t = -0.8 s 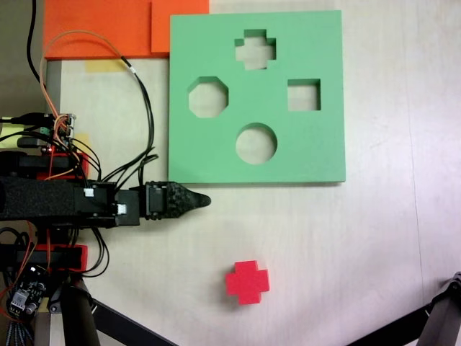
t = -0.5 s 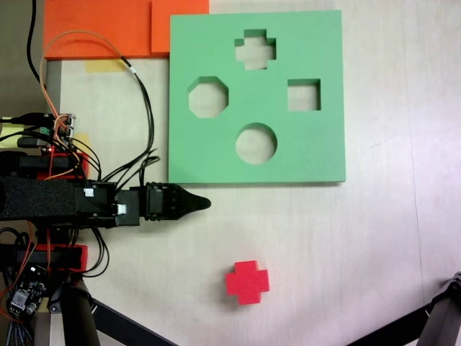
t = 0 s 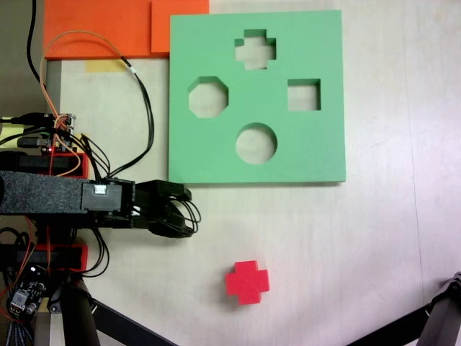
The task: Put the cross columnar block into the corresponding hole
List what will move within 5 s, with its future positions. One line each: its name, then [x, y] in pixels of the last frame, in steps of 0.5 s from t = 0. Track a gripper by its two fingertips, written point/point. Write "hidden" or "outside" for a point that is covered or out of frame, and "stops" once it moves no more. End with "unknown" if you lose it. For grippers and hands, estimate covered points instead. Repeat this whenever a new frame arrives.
red cross-shaped block: [247, 282] [247, 282] [247, 282] [247, 282] [248, 282] [229, 264] [237, 191] [252, 106] [258, 66] [256, 55] [254, 44]
black robot gripper: [192, 233]/[189, 215] [194, 288]/[196, 250] [233, 306]/[236, 262] [242, 308]/[245, 263] [245, 304]/[250, 266] [226, 283]/[232, 248] [231, 212]/[234, 175] [242, 130]/[244, 90] [247, 90]/[247, 50] [247, 78]/[246, 39] [246, 66]/[245, 29]

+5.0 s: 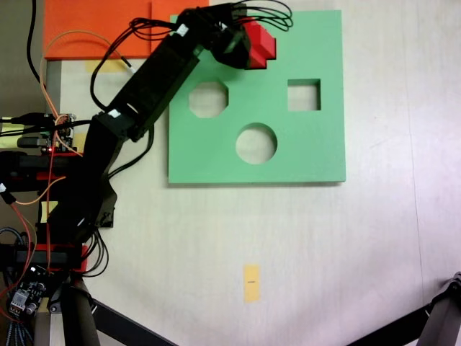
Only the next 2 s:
black robot gripper: [246, 66]/[245, 29] [255, 65]/[242, 26] [245, 109]/[233, 80] [230, 165]/[223, 148] [215, 221]/[212, 216]

